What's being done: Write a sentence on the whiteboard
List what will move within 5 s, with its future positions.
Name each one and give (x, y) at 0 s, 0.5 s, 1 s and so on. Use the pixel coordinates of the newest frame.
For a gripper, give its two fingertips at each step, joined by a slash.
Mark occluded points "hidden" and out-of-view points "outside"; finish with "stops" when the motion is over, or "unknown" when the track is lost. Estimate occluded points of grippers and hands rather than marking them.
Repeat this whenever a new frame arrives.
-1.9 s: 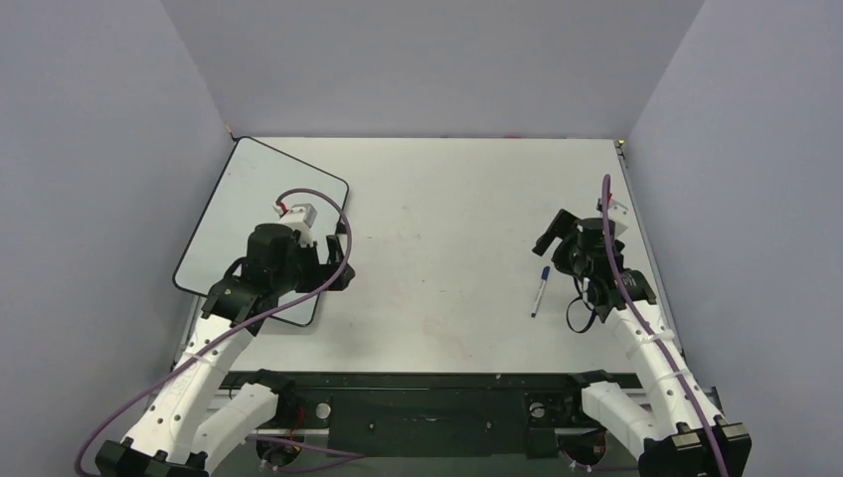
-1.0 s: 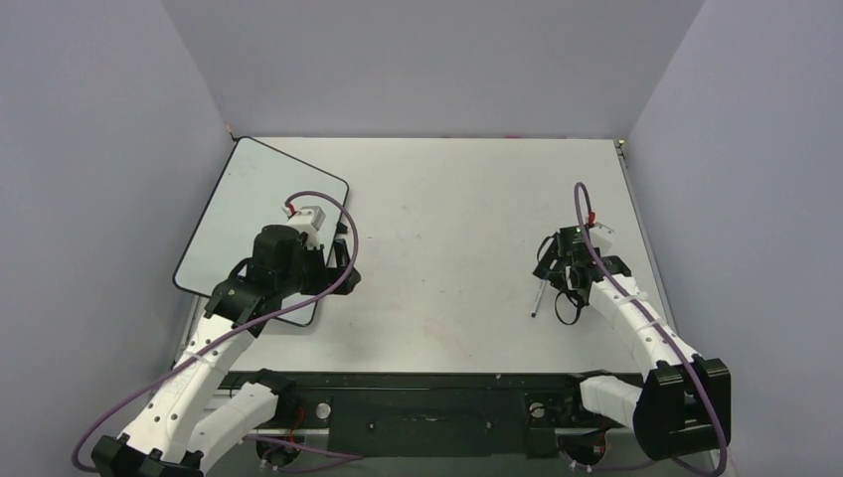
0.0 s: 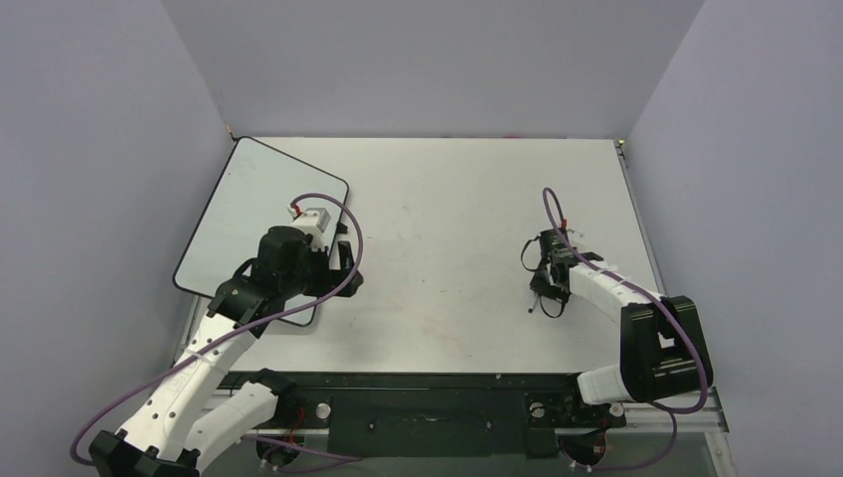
white marker pen: (540, 290) (510, 282) (475, 282) (456, 284) (446, 288) (439, 290) (437, 288) (435, 263) (438, 232) (434, 214) (431, 211)
blue marker cap: hidden hidden (450, 256) (443, 259) (431, 265) (423, 269) (422, 268) (417, 243) (413, 216) (407, 202) (403, 199)
robot's left gripper: (323, 275)/(362, 277) (329, 278)/(367, 281) (356, 255)/(388, 256) (383, 248)/(406, 247) (409, 254)/(425, 254) (425, 264)/(431, 264) (428, 266)/(431, 265) (421, 241)/(424, 241) (417, 202)/(418, 202) (410, 187)/(411, 188) (408, 186)/(408, 187)
robot's right gripper: (537, 291)/(540, 292) (509, 280)/(512, 281) (472, 280)/(475, 279) (449, 287)/(452, 285) (440, 291)/(442, 289) (436, 291)/(438, 288) (429, 295)/(444, 279) (427, 262)/(447, 248) (425, 238)/(436, 224) (423, 216)/(425, 205) (421, 212)/(422, 206)

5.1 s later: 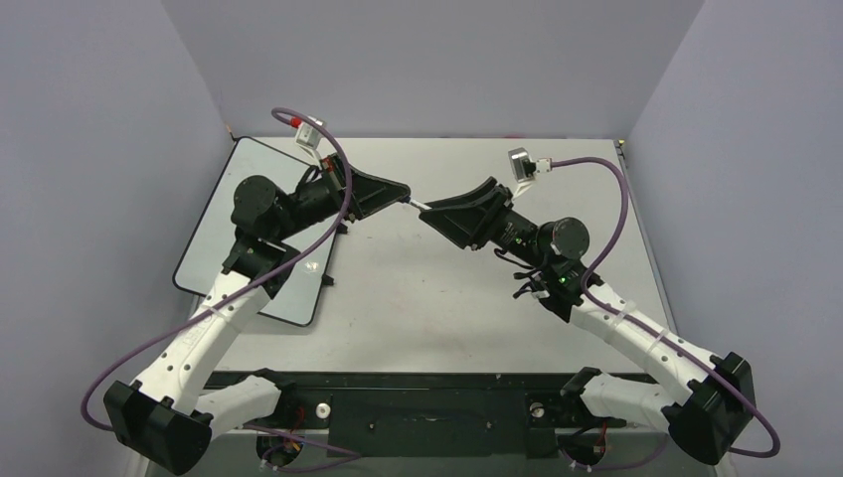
white marker pen: (431, 211) (429, 210) (428, 209) (428, 210) (427, 212) (426, 214) (426, 212) (445, 205) (482, 194) (508, 196) (524, 203)
blue marker cap: (403, 199) (401, 198) (399, 198) (399, 198) (399, 200) (395, 201) (377, 188) (372, 188) (407, 216) (458, 269) (494, 286)
robot's left gripper: (407, 186)/(408, 187) (405, 186)/(406, 187) (405, 186)/(406, 187) (405, 186)/(405, 187) (402, 186)/(403, 186) (401, 191)/(401, 191) (379, 175)/(380, 175) (366, 171)/(367, 170) (409, 209)/(411, 208) (462, 267)/(465, 266) (496, 279)/(499, 279)
robot's right gripper: (420, 212)/(421, 206) (418, 209)/(419, 206) (417, 208)/(418, 206) (417, 208)/(417, 207) (416, 208)/(417, 206) (417, 212)/(417, 210) (423, 211)/(424, 210) (435, 210)/(436, 209) (483, 190)/(486, 189) (507, 197)/(511, 196) (521, 202)/(524, 202)

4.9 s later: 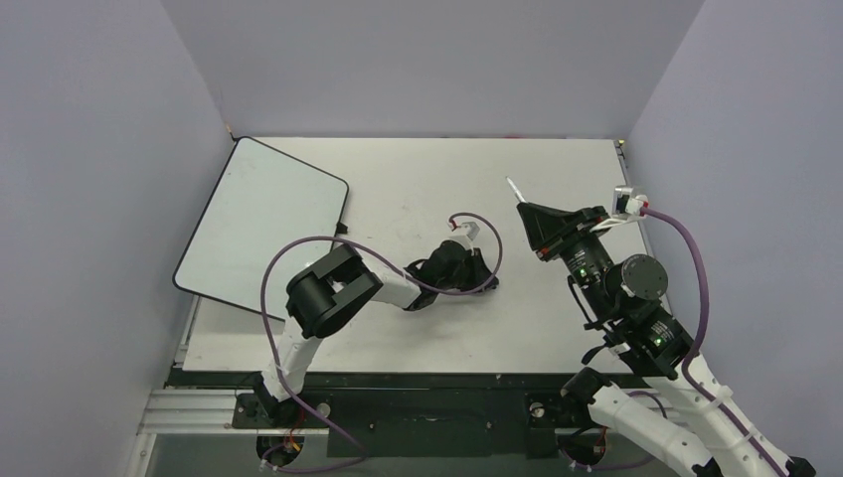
blue marker cap: (493, 285) (502, 296) (506, 304) stops
black-framed whiteboard: (267, 232) (267, 232) (267, 232) (267, 232) (267, 232) (267, 232) (267, 232) (267, 232) (267, 232) (279, 228) (301, 230)
robot's left gripper: (494, 279)/(497, 279) (502, 282)/(508, 283) (486, 273)/(506, 281) (391, 202)/(412, 202) (255, 193)/(276, 180) (187, 196)/(213, 171) (191, 202)/(205, 187) (194, 205)/(205, 192) (197, 203)/(207, 192) (214, 194)/(223, 183) (256, 178)/(264, 170)

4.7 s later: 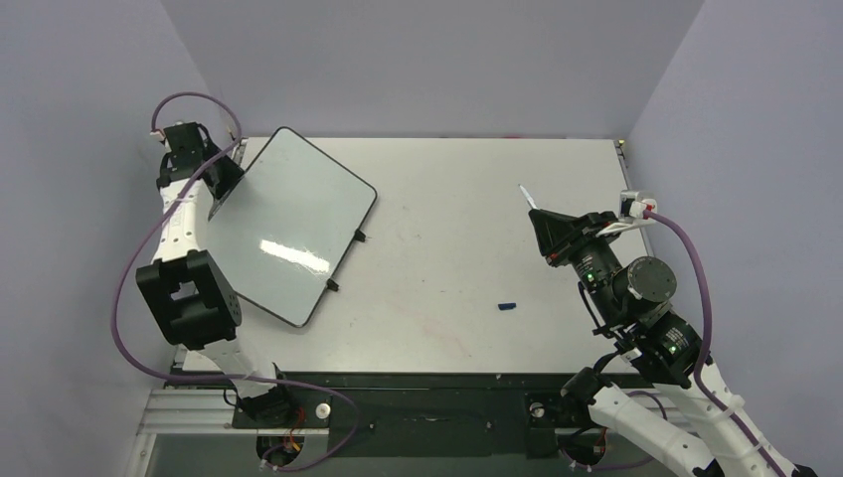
black-framed whiteboard: (288, 227) (312, 234) (335, 241) (336, 241) (336, 241) (336, 241) (337, 240) (354, 234) (372, 229) stops
robot's left gripper: (232, 184)/(242, 175) (278, 176)/(286, 169) (318, 193)/(327, 184) (265, 187)/(287, 168) (215, 234)/(237, 206) (216, 252)/(237, 222) (237, 251)/(254, 225) (271, 254)/(288, 233) (308, 271)/(323, 254) (283, 272)/(313, 249) (276, 196)/(312, 182)

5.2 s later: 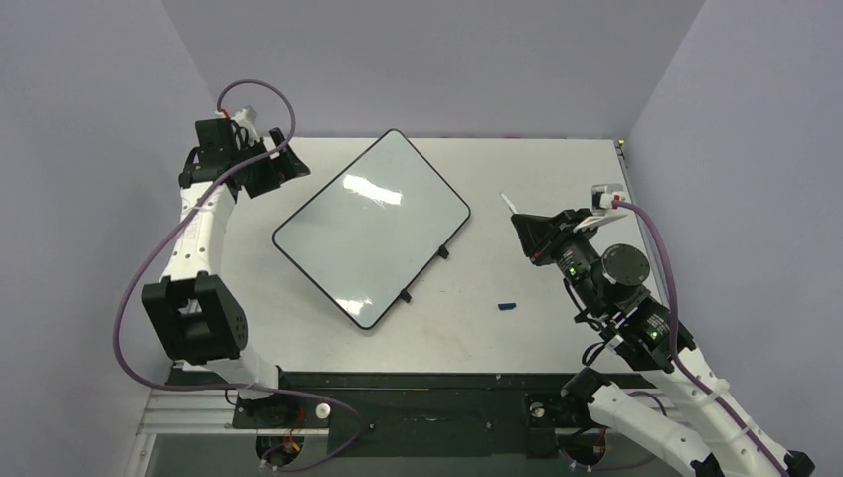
white marker pen: (518, 216) (511, 220) (505, 223) (500, 225) (494, 228) (486, 231) (468, 231) (461, 233) (443, 237) (415, 246) (386, 255)
black-framed whiteboard: (374, 228) (374, 228) (383, 232) (393, 237) (402, 241) (411, 245) stops
robot's left gripper: (280, 184)/(308, 170) (326, 182)/(339, 174) (344, 182)/(346, 180) (368, 187)/(370, 186) (381, 198)/(383, 198) (380, 200)/(382, 200) stops
robot's right gripper: (514, 214)/(518, 214) (508, 219)/(512, 218) (504, 221)/(509, 220) (503, 222)/(507, 221) (500, 226)/(504, 226) (480, 227)/(484, 226) (453, 231)/(457, 229) (447, 231)/(451, 229) (435, 239)/(439, 237) (408, 253)/(411, 250) (374, 256)/(378, 253)

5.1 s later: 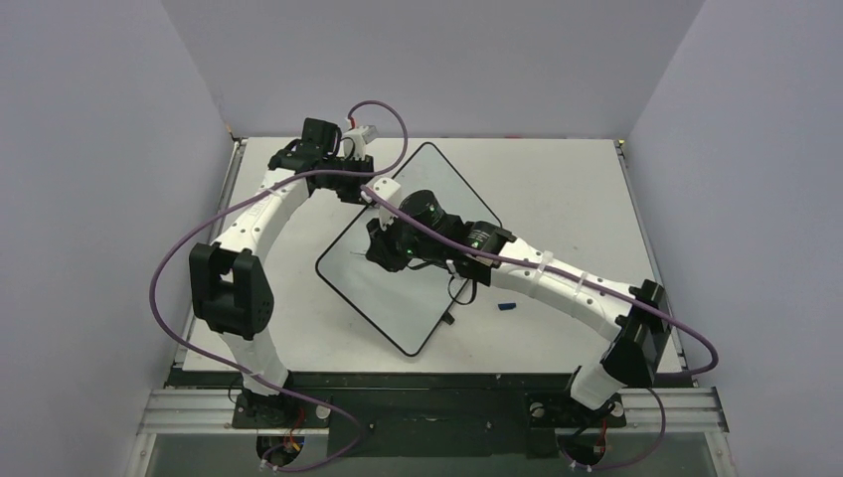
white marker pen: (378, 257) (373, 261) (368, 265) (374, 265) (380, 263) (389, 264) (399, 267) (412, 256) (426, 247) (439, 241) (442, 248)
robot's left gripper: (381, 205)/(384, 205) (382, 204)/(385, 205) (381, 205)/(384, 205) (381, 205)/(384, 205) (381, 206)/(384, 206) (378, 207)/(383, 208) (369, 213)/(380, 216) (362, 199)/(382, 205) (369, 180)/(390, 207) (400, 205)/(406, 251) (428, 233)/(428, 249)
robot's right gripper: (368, 256)/(371, 252) (358, 260)/(362, 257) (360, 263)/(363, 260) (373, 279)/(376, 276) (377, 270)/(380, 267) (392, 271)/(396, 268) (398, 271)/(402, 268) (409, 259)/(412, 256) (432, 241)/(435, 239) (435, 244)/(439, 242) (428, 253)/(431, 250)

